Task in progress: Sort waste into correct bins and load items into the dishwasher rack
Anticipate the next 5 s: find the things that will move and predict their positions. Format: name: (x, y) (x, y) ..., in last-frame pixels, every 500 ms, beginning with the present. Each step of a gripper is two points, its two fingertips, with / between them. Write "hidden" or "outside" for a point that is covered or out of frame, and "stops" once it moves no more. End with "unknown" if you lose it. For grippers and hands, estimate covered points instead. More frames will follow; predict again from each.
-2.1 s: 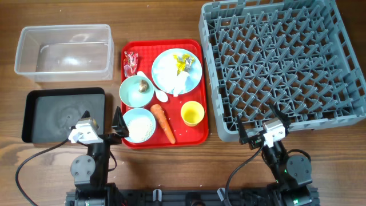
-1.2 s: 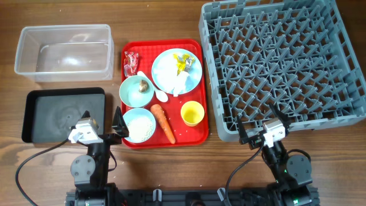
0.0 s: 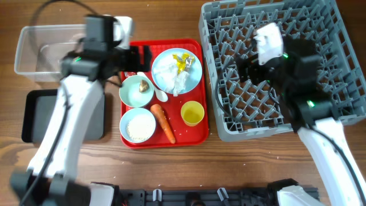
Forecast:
mint green bowl: (137, 92) (136, 92) (134, 94) (90, 103) (67, 101) (64, 95) hidden hidden hidden hidden (129, 88)
light blue bowl: (138, 125) (137, 126) (136, 128) (136, 129) (136, 129) (136, 129) (136, 129) (136, 129) (136, 129) (135, 130) (133, 132)
brown food scrap: (144, 86) hidden hidden (80, 106) hidden hidden hidden hidden (54, 126) stops
white rice: (140, 128) (139, 129) (137, 131) (137, 132) (137, 132) (137, 132) (137, 132) (137, 132) (137, 132) (136, 133) (135, 135)
robot's left gripper: (123, 55)/(152, 57) (151, 95)/(164, 95) (150, 95)/(150, 95) (108, 89)/(108, 89) (62, 95)/(62, 95) (62, 92)/(62, 92) (68, 83)/(68, 83) (150, 78)/(150, 78) (135, 106)/(157, 108) (149, 138)/(164, 138) (150, 135)/(150, 135)
robot's right gripper: (235, 56)/(266, 40) (227, 70)/(249, 59) (230, 69)/(246, 61) (230, 69)/(247, 60) (229, 69)/(247, 60) (229, 70)/(247, 61) (229, 70)/(247, 61) (228, 71)/(248, 62) stops

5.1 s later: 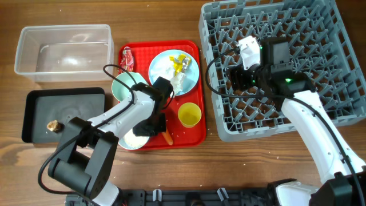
light blue bowl: (133, 132) (116, 122) (98, 111) (91, 105) (89, 101) (88, 97) (88, 95) (116, 106) (134, 123) (133, 129) (133, 129)
white rice: (135, 136) (117, 126) (99, 116) (90, 113) (88, 117) (86, 119) (88, 119) (87, 115) stops
robot's left gripper: (150, 135)/(150, 135) (151, 135)/(151, 135) (142, 108)/(142, 108) (82, 95)/(82, 95) (93, 96)/(93, 96) (91, 94)/(91, 94) (88, 90)/(88, 90) (109, 89)/(109, 89) (149, 129)/(152, 129) (121, 95)/(150, 89) (72, 96)/(98, 78)
robot's right gripper: (227, 73)/(246, 64) (227, 73)/(246, 63) (227, 73)/(246, 63) (227, 73)/(246, 63) (227, 73)/(246, 63) (227, 73)/(246, 64) (227, 73)/(246, 64) (227, 73)/(246, 64) (216, 76)/(239, 65) (187, 65)/(209, 54) (141, 81)/(154, 79)

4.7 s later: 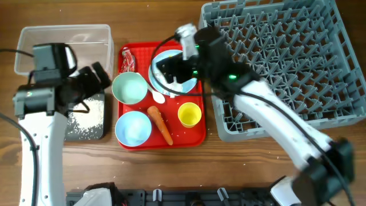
mint green bowl: (129, 88) (129, 88) (138, 75) (220, 7) (257, 17) (241, 30) stops
light blue bowl: (133, 129) (133, 129) (133, 130) (133, 131) (133, 131) (133, 131) (133, 131) (133, 129) (133, 127) (208, 58) (286, 6)
robot's left gripper: (81, 92)/(109, 76) (75, 97)/(100, 79) (75, 95)/(100, 78) (73, 93)/(99, 75) (72, 91)/(97, 73) (72, 91)/(97, 73) (63, 95)/(87, 76) (57, 98)/(81, 78) stops
robot's right gripper: (158, 65)/(178, 56) (138, 93)/(149, 91) (144, 93)/(145, 93) outside (267, 6)/(268, 6) (241, 28)/(261, 14) (151, 93)/(167, 77) (141, 129)/(152, 122) (146, 123)/(146, 123) (206, 46)/(206, 46) outside

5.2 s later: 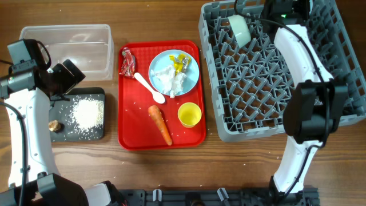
mint green bowl: (240, 31) (240, 31) (237, 31) (231, 32) (230, 35) (230, 39) stops
light blue bowl: (303, 6) (305, 7) (295, 14) (274, 28) (278, 22) (292, 9) (292, 5) (292, 5) (291, 5) (286, 7) (283, 7)
robot's right gripper: (308, 2)/(308, 2) (309, 7)/(310, 7) outside (282, 14)/(282, 14) outside outside outside (298, 4)/(307, 12) (301, 11)/(304, 14) (298, 11)/(304, 16) (294, 11)/(294, 12)

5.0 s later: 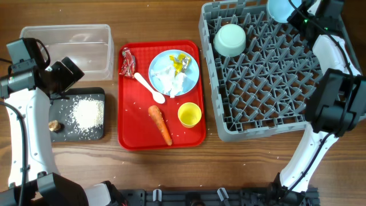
light blue bowl: (283, 7) (284, 9) (284, 11) (285, 10) (276, 18) (265, 30) hidden hidden (260, 29) stops
crumpled white napkin: (169, 79) (169, 79) (169, 79) (169, 79) (169, 79) (169, 79) (169, 79) (171, 80) (146, 73) (82, 53) (94, 57)
yellow foil wrapper: (180, 63) (180, 63) (180, 63) (180, 63) (180, 63) (180, 63) (180, 63) (181, 62) (181, 62) (179, 65) (178, 71)
robot's left gripper: (54, 93)/(78, 73) (54, 93)/(78, 73) (54, 93)/(78, 73) (54, 93)/(78, 73) (54, 93)/(78, 73) (54, 93)/(78, 73) (55, 87)/(78, 67) (173, 61)/(198, 61) (172, 79)/(176, 79) (85, 32)/(85, 32) (86, 38)/(114, 31)
robot's right gripper: (293, 12)/(294, 12) (305, 17)/(305, 18) (297, 9)/(297, 9) (293, 8)/(293, 8) (256, 22)/(270, 14) (210, 34)/(232, 25) (220, 40)/(238, 39) (265, 35)/(286, 38) stops

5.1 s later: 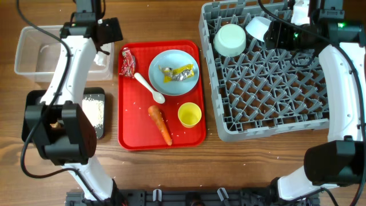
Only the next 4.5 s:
crumpled white napkin: (96, 58) (91, 61) (76, 58) (76, 58) (76, 58) (76, 58) (76, 58) (76, 58) hidden (76, 58)
yellow foil wrapper: (177, 73) (175, 74) (177, 77) (174, 77) (170, 77) (172, 81) (122, 64) (60, 52) (45, 63) (45, 63)
robot's left gripper: (86, 37)/(115, 31) (119, 48)/(140, 43) (52, 44)/(77, 28) (75, 45)/(76, 44) (100, 40)/(125, 33) (168, 73)/(181, 77) (157, 51)/(157, 51) (40, 53)/(67, 40) (122, 49)/(148, 48) (129, 60)/(139, 59)

